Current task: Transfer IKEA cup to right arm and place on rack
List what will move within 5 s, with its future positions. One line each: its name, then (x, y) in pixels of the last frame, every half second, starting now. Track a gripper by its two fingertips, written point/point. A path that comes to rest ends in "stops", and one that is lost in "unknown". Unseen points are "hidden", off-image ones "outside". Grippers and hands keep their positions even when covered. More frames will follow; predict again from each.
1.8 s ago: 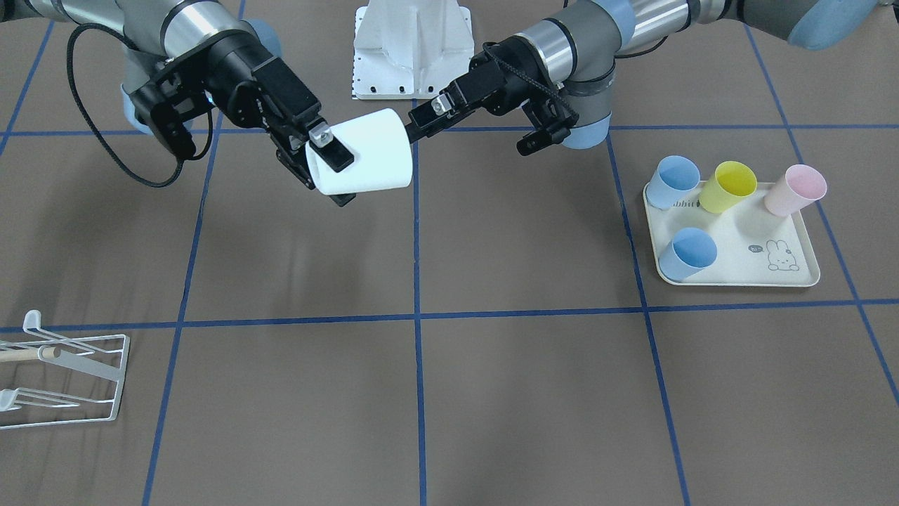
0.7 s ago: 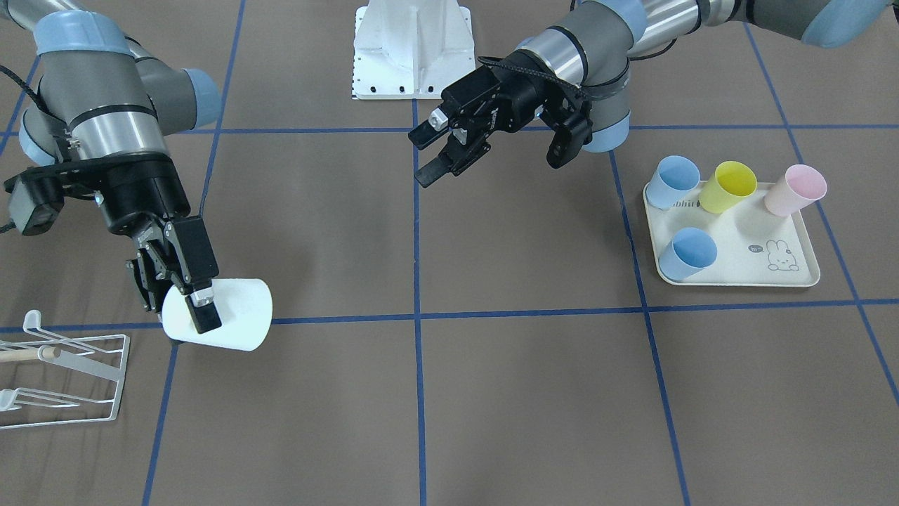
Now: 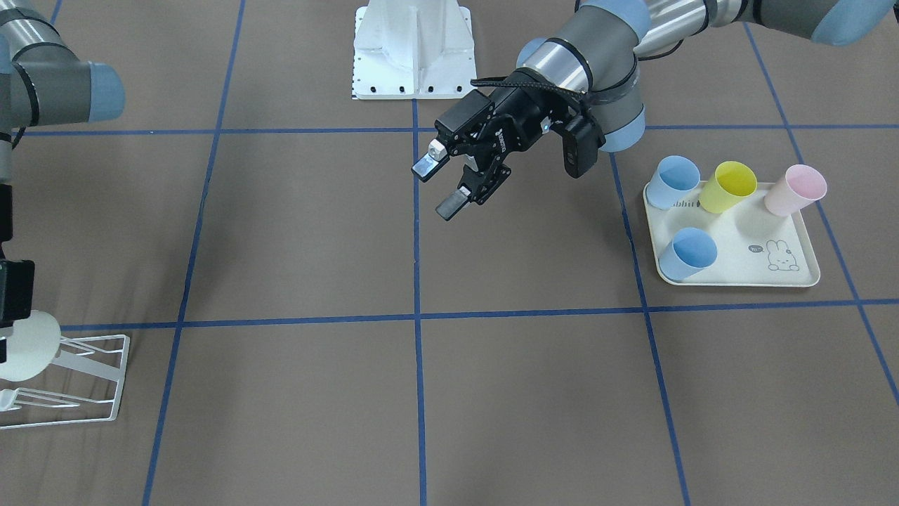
white cup: (24, 346) hidden hidden hidden hidden (1, 318) (9, 323) (17, 329) stops
robot's left gripper: (440, 216)/(418, 178) (449, 221)/(426, 186) (450, 221)/(427, 187) (449, 221)/(426, 186) (451, 222)/(429, 188) (456, 224)/(434, 191) (456, 224)/(434, 191) (474, 232)/(445, 199) (582, 240)/(540, 213) (693, 232)/(645, 209) (735, 233)/(685, 215)
robot's right gripper: outside outside outside outside outside outside outside (0, 316)/outside (40, 308)/outside (111, 305)/(53, 311) (184, 291)/(134, 299)

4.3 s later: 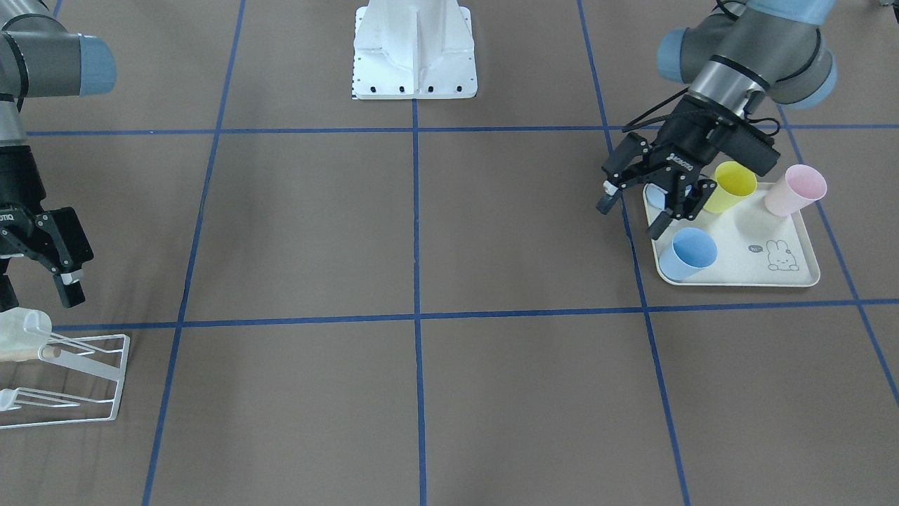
light blue cup: (688, 254) (688, 254) (688, 254) (688, 254) (690, 254) (693, 253) (697, 252) (690, 258) (676, 270) (662, 282) (607, 260)
robot's left gripper: (646, 237)/(600, 213) (721, 230)/(672, 208) (741, 243)/(693, 228) (739, 259)/(697, 247) (732, 259)/(693, 247) (715, 260)/(682, 248) (706, 257)/(700, 255) (749, 264)/(747, 264) (769, 275)/(767, 275) (707, 284)/(706, 284) (621, 270)/(621, 270)
robot's right gripper: (72, 306)/(9, 310) (154, 300)/(101, 306) (205, 284)/(158, 293) (217, 279)/(171, 288) (220, 280)/(173, 289) (220, 280)/(174, 289) (225, 280)/(178, 289) (228, 279)/(181, 289) (246, 269)/(199, 282) (312, 222)/(271, 242) (362, 170)/(330, 202)

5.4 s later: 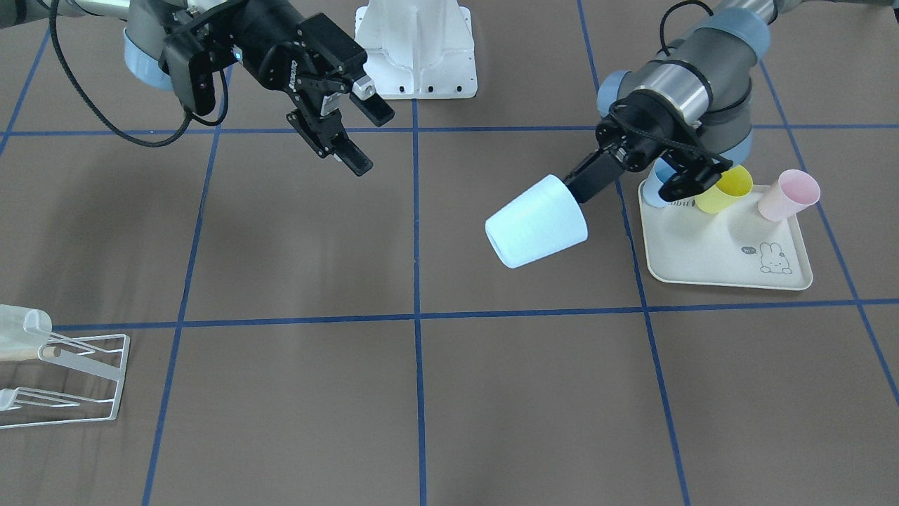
light blue cup: (537, 222) (504, 197) (472, 172) (456, 160) (450, 156) (443, 152) (440, 150) stops
robot's left gripper: (545, 229)/(546, 229) (496, 180)/(498, 180) (468, 168)/(470, 168) (445, 162)/(446, 162) (443, 158)/(444, 159) (437, 155)/(438, 155) (432, 152)/(433, 153) stops
robot's right gripper: (385, 125)/(365, 171) (419, 104)/(399, 157) (420, 106)/(401, 159) (424, 112)/(404, 162) (425, 117)/(404, 166) (426, 120)/(405, 168) (432, 130)/(410, 176) (447, 141)/(422, 185) (442, 148)/(417, 192) stops

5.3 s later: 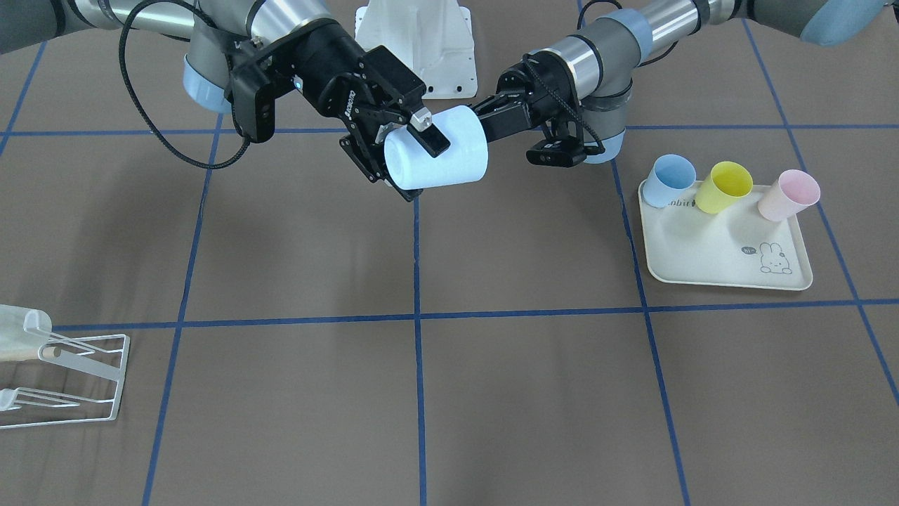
light blue cup: (435, 148) (436, 146) (437, 145) (397, 169) (319, 208) (164, 255) (28, 297) (28, 299) (28, 301) (29, 303) (31, 309)
robot's left gripper: (430, 151)/(431, 151) (430, 152)/(432, 152) (425, 152)/(442, 151) (428, 149)/(465, 143) (435, 143)/(467, 129) (466, 151)/(490, 127) (533, 178)/(548, 147) (665, 188)/(665, 150) (758, 184)/(742, 145) (771, 183)/(754, 145) (771, 183)/(754, 145)
robot's right gripper: (442, 153)/(417, 196) (445, 161)/(425, 194) (444, 160)/(427, 191) (429, 168)/(413, 199) (316, 233)/(306, 257) (125, 299)/(106, 311) outside outside (16, 317)/outside (30, 320)/outside (31, 325)/outside

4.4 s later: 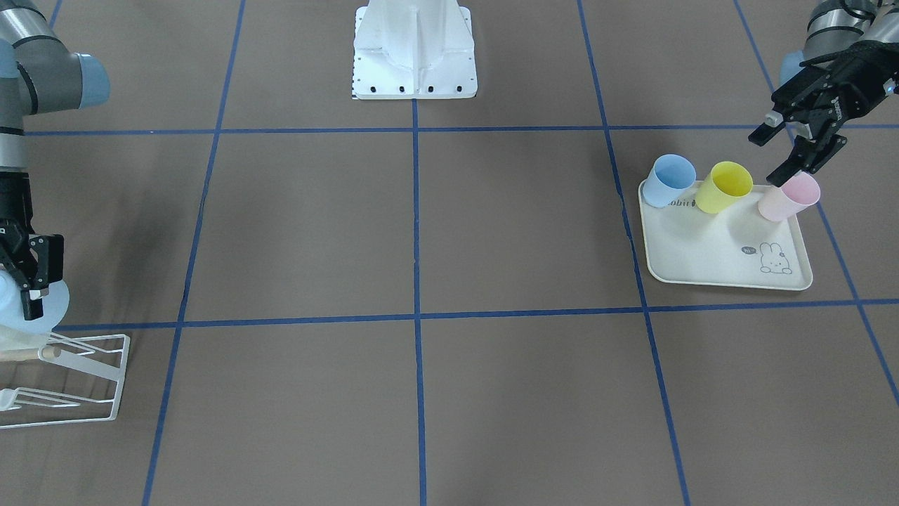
light blue cup: (28, 302) (31, 308) (34, 313) (49, 325) (58, 332) stops
robot's left gripper: (771, 183)/(753, 144) (771, 183)/(754, 145) (774, 182)/(756, 145) (792, 175)/(768, 141) (825, 167)/(796, 135) (865, 161)/(823, 138) (876, 173)/(828, 157) (878, 182)/(828, 168) (880, 185)/(828, 172) (857, 193)/(808, 179) (845, 197)/(799, 182)
robot's right gripper: (30, 320)/outside (31, 324)/outside (44, 333)/outside (73, 325)/(9, 328) (91, 301)/(19, 311) (109, 266)/(38, 281) (137, 225)/(74, 246) (155, 211)/(97, 235) (162, 210)/(104, 235) stops

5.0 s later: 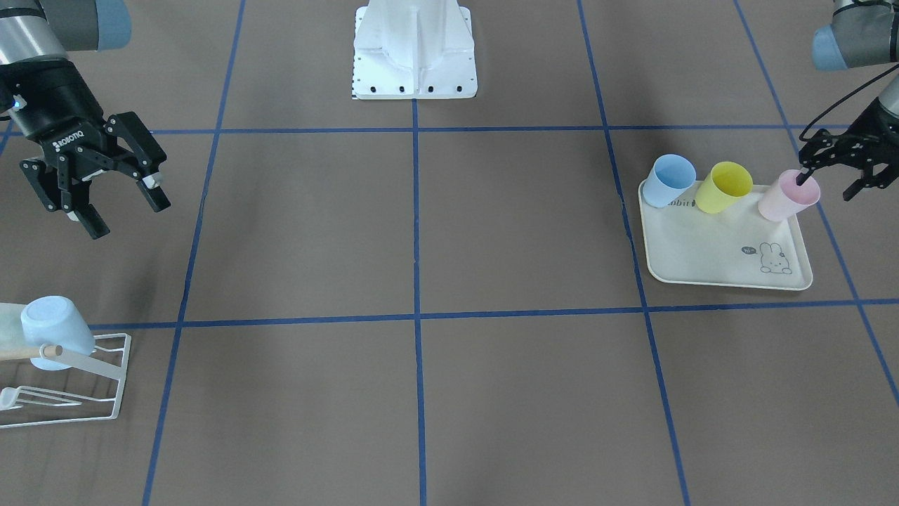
pink cup: (788, 195) (787, 194) (785, 193) (807, 194) (825, 220) (842, 253) (810, 270) (713, 265) (615, 260) (541, 242) (492, 210)
robot's left gripper: (846, 197)/(799, 182) (829, 200)/(796, 188) (814, 197)/(806, 195) (823, 194)/(821, 193) (886, 212)/(885, 212) outside (840, 267)/(839, 267) (724, 261)/(724, 261) (608, 249)/(608, 249) (543, 239)/(544, 239) (492, 201)/(493, 201)
robot's right gripper: (163, 211)/(105, 236) (163, 211)/(106, 236) (163, 210)/(106, 235) (164, 209)/(107, 234) (168, 209)/(113, 235) (194, 211)/(148, 236) (233, 204)/(196, 229) (297, 176)/(267, 205) (374, 152)/(343, 188) (414, 135)/(384, 177) (417, 139)/(391, 182)

